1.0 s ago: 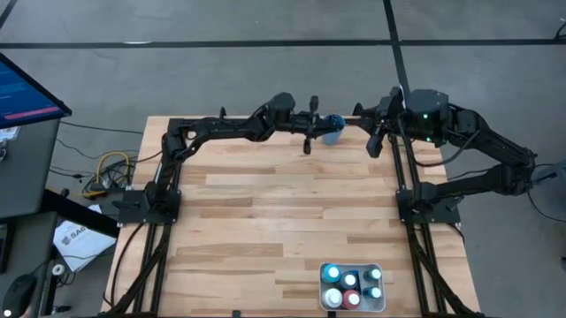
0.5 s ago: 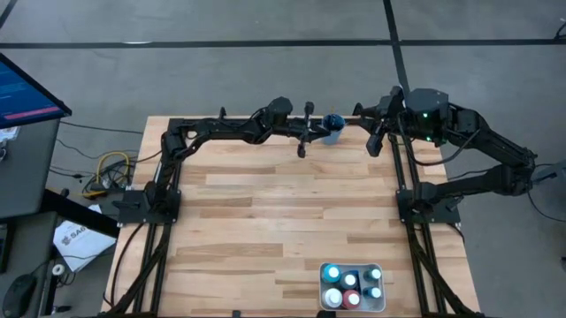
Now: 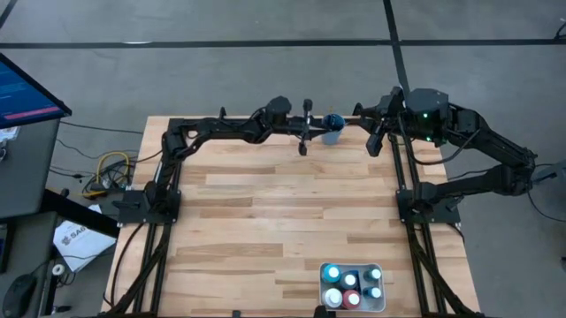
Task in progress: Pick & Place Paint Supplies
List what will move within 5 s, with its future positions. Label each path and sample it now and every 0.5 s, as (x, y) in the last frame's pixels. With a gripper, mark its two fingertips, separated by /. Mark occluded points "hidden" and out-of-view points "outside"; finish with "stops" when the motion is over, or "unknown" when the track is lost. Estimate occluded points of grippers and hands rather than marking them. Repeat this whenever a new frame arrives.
robot's left gripper: (330, 130)/(330, 129) (329, 127)/(330, 124) (317, 90)/(317, 89) (230, 60)/(230, 60) (162, 76)/(162, 76) (200, 113)/(200, 113) (206, 134)/(206, 134) (201, 149)/(201, 149) (212, 164)/(212, 164) (220, 176)/(220, 176) (221, 177)/(221, 177)
robot's right gripper: (352, 119)/(356, 113) (353, 120)/(356, 113) (349, 116)/(352, 109) (368, 106)/(368, 105) (388, 106)/(388, 106) (376, 115)/(376, 115) (403, 123)/(403, 123) (386, 136)/(386, 136) (383, 146)/(383, 146) (376, 150)/(376, 150) (367, 153)/(367, 153)

